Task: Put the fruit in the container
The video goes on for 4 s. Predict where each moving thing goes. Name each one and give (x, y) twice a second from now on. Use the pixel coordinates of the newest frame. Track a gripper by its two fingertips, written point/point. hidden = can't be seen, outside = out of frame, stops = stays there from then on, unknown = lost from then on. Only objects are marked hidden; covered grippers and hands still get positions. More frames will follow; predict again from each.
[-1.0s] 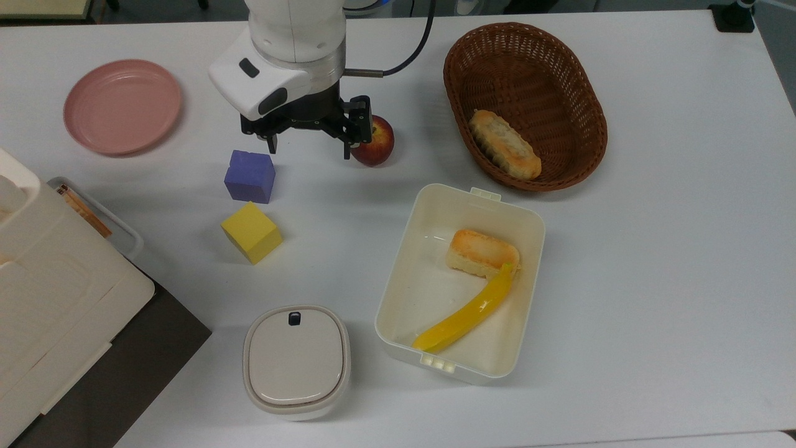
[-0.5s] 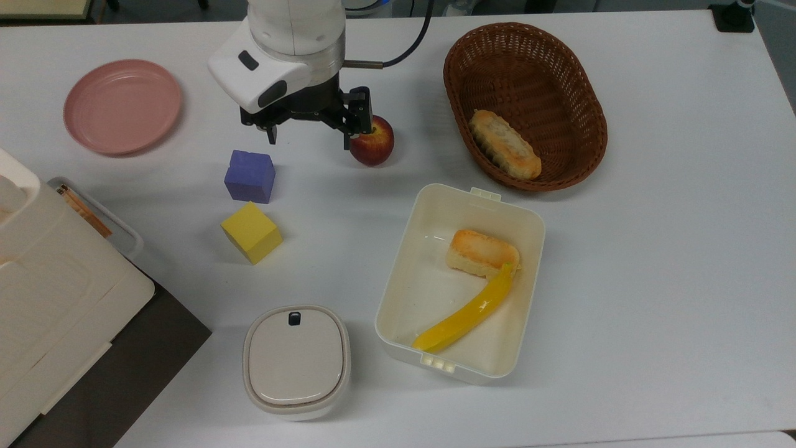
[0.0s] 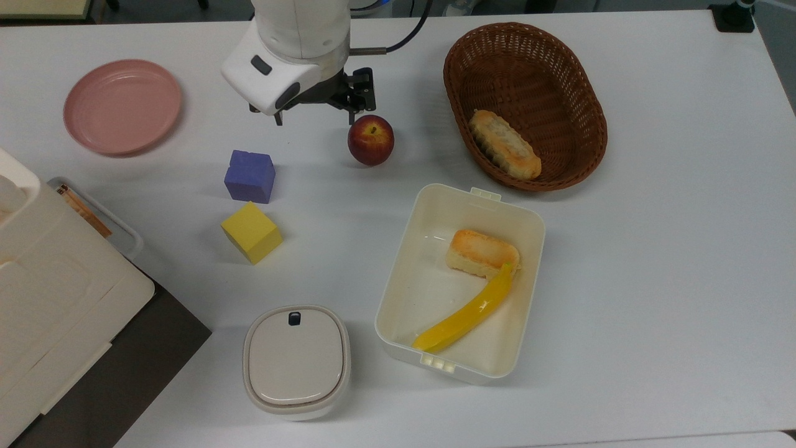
red apple: (371, 139) (371, 139) (371, 139) (371, 139) hidden hidden (353, 151) (401, 191) (414, 296)
gripper: (285, 118)/(349, 119) (306, 113)/(365, 109) (321, 112)/(376, 105) (339, 122)/(390, 112) (349, 133)/(398, 123) (345, 141)/(386, 134) (330, 137)/(377, 134) (367, 173)/(419, 183) (404, 177)/(468, 193)

